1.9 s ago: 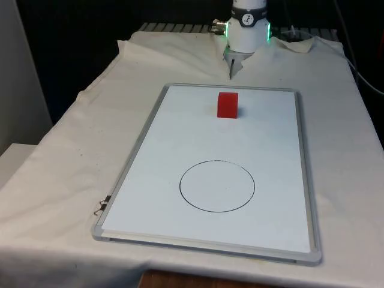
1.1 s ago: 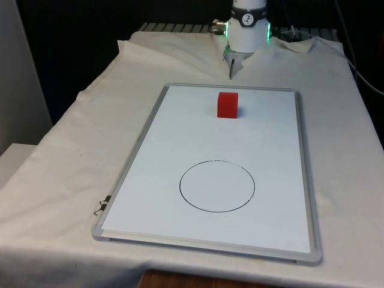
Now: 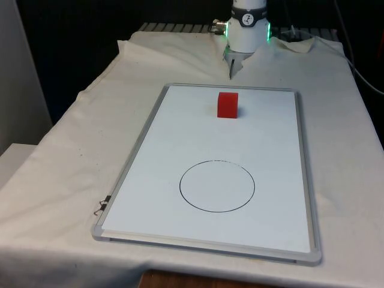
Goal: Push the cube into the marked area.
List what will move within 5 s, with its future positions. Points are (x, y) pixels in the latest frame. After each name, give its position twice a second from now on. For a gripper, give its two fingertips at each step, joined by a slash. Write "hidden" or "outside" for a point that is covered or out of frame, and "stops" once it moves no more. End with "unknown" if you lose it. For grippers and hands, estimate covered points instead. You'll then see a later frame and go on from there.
black gripper: outside outside (235, 11)/(239, 11) (240, 21)/(243, 21) (245, 42)/(249, 42) (248, 64)/(251, 64) (244, 83)/(248, 83) (239, 97)/(242, 97) (230, 98)/(233, 98) (230, 101)/(233, 101) (228, 106)/(231, 106)

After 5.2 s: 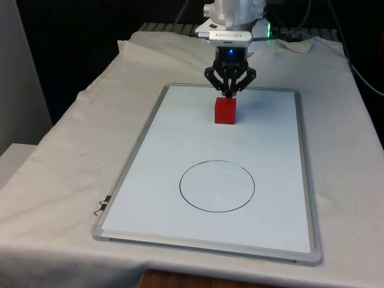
red cube: (226, 111) (223, 117) (219, 126) (215, 137) (211, 149) (204, 156) (199, 162) (195, 167) (194, 168) (199, 170) (204, 171)
black gripper: (227, 108)/(230, 108) (224, 113)/(228, 113) (221, 123)/(225, 123) (218, 136)/(222, 136) (216, 148)/(219, 148) (203, 155)/(206, 155) (188, 161)/(191, 162) (169, 166)/(172, 167) (159, 170)/(163, 170) (170, 168)/(173, 169) (183, 167)/(187, 167)

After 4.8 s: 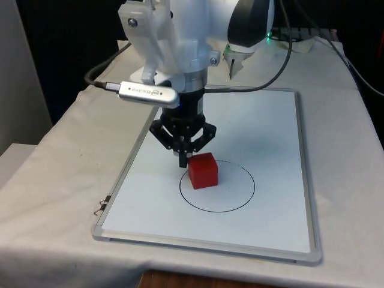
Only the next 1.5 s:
black gripper: (181, 166)/(185, 167) (187, 168)/(191, 169) (182, 166)/(186, 166) (180, 149)/(184, 150)

